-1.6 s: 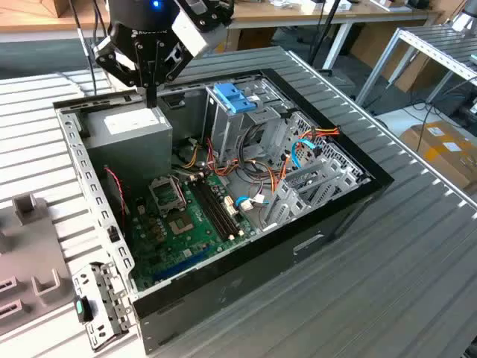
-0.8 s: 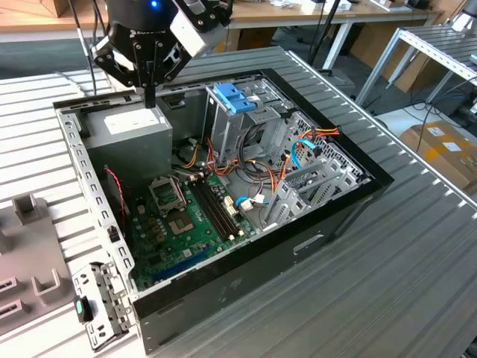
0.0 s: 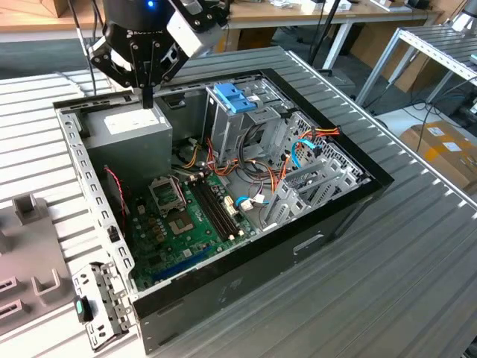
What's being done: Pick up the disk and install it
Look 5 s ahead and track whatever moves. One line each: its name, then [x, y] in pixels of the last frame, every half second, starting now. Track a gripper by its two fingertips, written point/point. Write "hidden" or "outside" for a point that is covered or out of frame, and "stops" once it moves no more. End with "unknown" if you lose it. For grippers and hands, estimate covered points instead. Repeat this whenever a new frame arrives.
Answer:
gripper: [146, 106]/[146, 106] [145, 106]/[144, 106] [143, 106]/[142, 106] [141, 107]/[140, 107] [138, 107]/[138, 107] [136, 108]/[136, 108] [134, 108]/[134, 108] [133, 108]/[132, 108] [130, 109]/[130, 109] [129, 109]/[128, 109] [126, 110]/[126, 110]

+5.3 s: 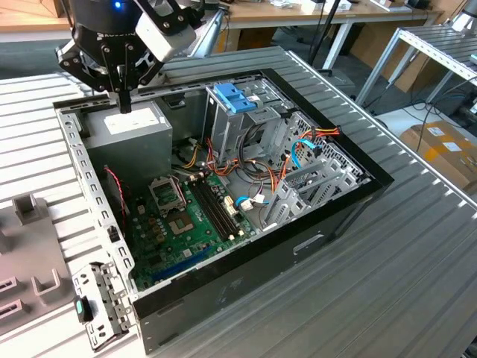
gripper: [124, 110]/[123, 110] [117, 112]/[116, 112] [105, 114]/[105, 114] [92, 116]/[92, 117] [83, 118]/[83, 118] [80, 119]/[80, 119] [80, 119]/[79, 119] [71, 121]/[71, 121] [61, 123]/[61, 123] stops

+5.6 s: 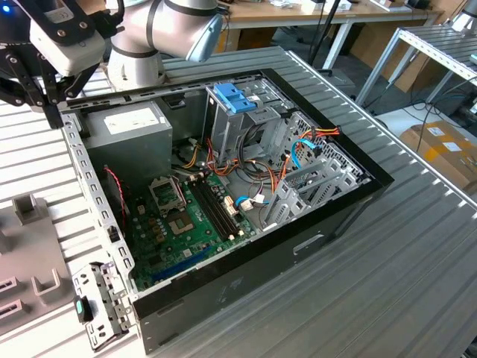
gripper: [56, 124]/[55, 124] [54, 124]/[53, 125] [49, 125]/[49, 125] [45, 126]/[44, 126] [39, 127]/[39, 127] [35, 128]/[34, 128] [29, 129]/[29, 129] [24, 131]/[23, 131] [17, 132]/[17, 132] [12, 133]/[12, 133] [6, 134]/[5, 134]

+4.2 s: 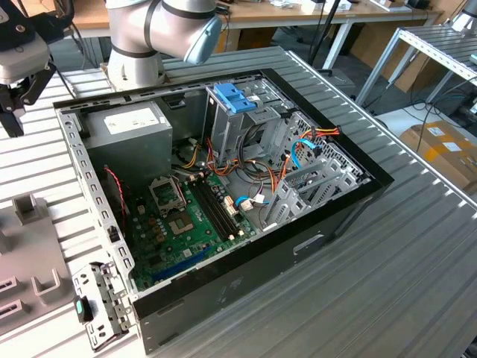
gripper: [15, 132]/[14, 132] [10, 133]/[10, 133] [4, 135]/[3, 135] outside outside outside outside outside outside outside outside

